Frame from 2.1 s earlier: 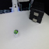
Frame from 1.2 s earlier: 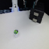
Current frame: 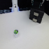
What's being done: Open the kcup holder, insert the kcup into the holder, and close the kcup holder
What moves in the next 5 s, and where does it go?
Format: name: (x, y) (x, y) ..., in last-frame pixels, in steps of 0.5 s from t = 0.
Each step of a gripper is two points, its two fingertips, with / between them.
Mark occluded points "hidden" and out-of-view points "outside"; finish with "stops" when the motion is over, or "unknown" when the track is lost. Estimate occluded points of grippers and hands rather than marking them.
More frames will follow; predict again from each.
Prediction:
black k-cup holder drawer with silver handle: (37, 11) (37, 11) (37, 11) (37, 11) (37, 11) (37, 11) (37, 12) (37, 14) (36, 16) (36, 17) (35, 18)
robot gripper with teal finger pads: (32, 5)/(39, 8) (33, 9)/(40, 12) (34, 12)/(40, 15) (34, 13)/(39, 15) (34, 14)/(39, 16) (34, 15)/(38, 17) (33, 17)/(38, 19) (32, 19)/(37, 21) (32, 21)/(37, 24) (31, 23)/(36, 27) (29, 24)/(36, 29)

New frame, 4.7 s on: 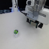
white k-cup with green lid: (16, 33) (16, 33) (16, 33) (16, 33) (16, 33) (16, 33) (16, 33) (16, 33) (16, 33) (16, 33) (17, 32)
robot gripper with teal finger pads: (30, 24)/(36, 28) (29, 24)/(36, 29) (26, 24)/(33, 32) (23, 25)/(27, 33) (20, 25)/(22, 35) (18, 27)/(19, 36) (16, 29)/(16, 37) (16, 30)/(15, 37) (16, 31)/(15, 36) (16, 32)/(16, 35) (17, 30)/(17, 33)

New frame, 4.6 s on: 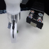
white k-cup with green lid: (16, 33) (17, 31) (19, 29) (23, 23) (28, 15) (33, 11) (37, 10) (39, 10) (39, 11) (38, 12) (37, 12)
robot gripper with teal finger pads: (16, 32)/(16, 35) (17, 29)/(17, 32) (19, 27)/(19, 30) (22, 20)/(24, 24) (27, 12)/(30, 15) (32, 8)/(35, 10) (35, 7)/(40, 9) (37, 7)/(41, 9) (37, 9)/(41, 10) (36, 11)/(40, 12) (35, 10)/(40, 12)

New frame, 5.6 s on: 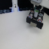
white k-cup with green lid: (36, 13) (36, 15) (36, 16) (36, 16) (36, 16) (36, 16) hidden hidden hidden hidden hidden
black k-cup holder drawer with silver handle: (35, 19) (35, 19) (36, 19) (36, 19) (36, 19) (36, 19) (36, 19) (36, 19) (36, 18) (36, 17) (36, 15)
robot gripper with teal finger pads: (35, 11)/(39, 13) (34, 14)/(38, 15) (34, 14)/(39, 16) (33, 13)/(41, 16) (32, 13)/(41, 16) (30, 15)/(40, 18) (29, 21)/(38, 25) (29, 25)/(38, 29) (30, 26)/(39, 28) (32, 25)/(40, 26) (35, 23)/(42, 23)

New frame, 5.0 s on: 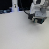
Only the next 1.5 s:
black k-cup holder drawer with silver handle: (36, 15) (37, 13) (37, 11) (37, 11)
robot gripper with teal finger pads: (35, 23)/(42, 23) (37, 19)/(43, 19) (38, 16)/(44, 16) (39, 14)/(45, 15)

